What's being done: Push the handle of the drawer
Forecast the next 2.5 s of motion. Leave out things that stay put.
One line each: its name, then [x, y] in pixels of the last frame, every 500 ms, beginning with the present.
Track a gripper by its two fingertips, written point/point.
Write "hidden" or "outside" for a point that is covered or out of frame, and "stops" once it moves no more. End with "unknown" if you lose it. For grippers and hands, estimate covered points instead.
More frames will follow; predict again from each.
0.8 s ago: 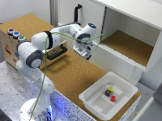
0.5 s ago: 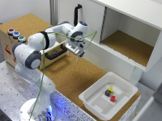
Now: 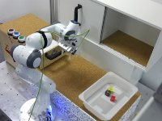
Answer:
wooden drawer with black handle: [53, 54] [53, 53] [49, 51] [45, 48] [43, 47] [43, 46]
gripper: [71, 55]/[64, 51] [65, 53]/[61, 51] [59, 49]/[59, 49] [55, 46]/[55, 46] [51, 43]/[51, 43] [49, 37]/[49, 37]

